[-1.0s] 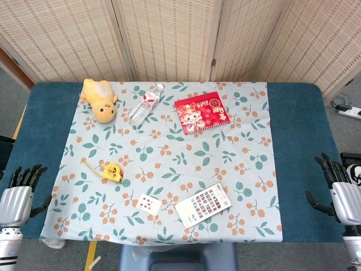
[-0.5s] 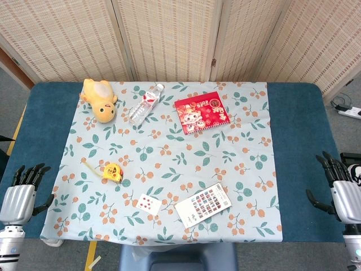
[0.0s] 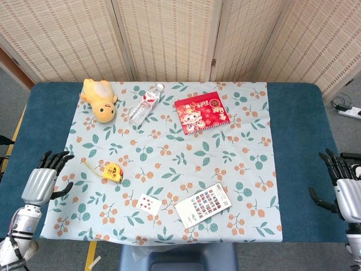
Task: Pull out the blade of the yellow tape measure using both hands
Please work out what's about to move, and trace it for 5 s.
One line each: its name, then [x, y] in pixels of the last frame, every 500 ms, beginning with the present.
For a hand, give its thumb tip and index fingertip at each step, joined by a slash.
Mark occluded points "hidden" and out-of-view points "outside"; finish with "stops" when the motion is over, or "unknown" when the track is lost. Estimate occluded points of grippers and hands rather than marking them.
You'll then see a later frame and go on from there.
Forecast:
yellow tape measure: [113, 173] [113, 173] [113, 173] [113, 172] [117, 170] [127, 163] [145, 155] [161, 154] [167, 151] stops
left robot hand: [72, 183]/[74, 156] [98, 185]/[105, 156] [105, 183]/[113, 159] [111, 180]/[117, 160] [115, 179]/[120, 159] [126, 173]/[129, 153] [144, 165]/[146, 144] [160, 164]/[162, 143] [167, 161]/[168, 140] stops
right robot hand: [310, 187]/[319, 153] [313, 189]/[323, 155] [314, 190]/[324, 155] [315, 190]/[325, 157] [312, 190]/[322, 155] [284, 181]/[289, 147] [230, 172]/[228, 139] [198, 165]/[193, 132] [180, 164]/[176, 130] [176, 161]/[172, 127] [175, 160]/[173, 125]

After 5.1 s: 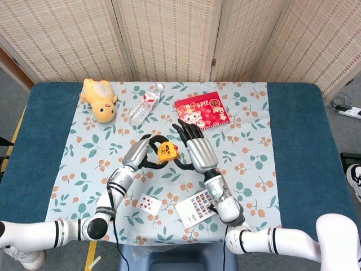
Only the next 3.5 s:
yellow tape measure: [168, 152] [165, 152] [164, 151] [164, 151] [163, 151] [161, 151] [143, 152] [132, 154]
left robot hand: [168, 162]/[169, 141] [165, 161]/[166, 141] [165, 160]/[165, 139] [164, 160]/[165, 140] [163, 161]/[164, 141] [162, 161]/[162, 141] [144, 161]/[144, 142] [132, 163]/[133, 145]
right robot hand: [175, 159]/[173, 125] [178, 155]/[177, 121] [180, 151]/[178, 126] [177, 150]/[173, 138] [176, 150]/[173, 142] [179, 149]/[177, 146] [204, 137]/[201, 135] [248, 125]/[245, 123]

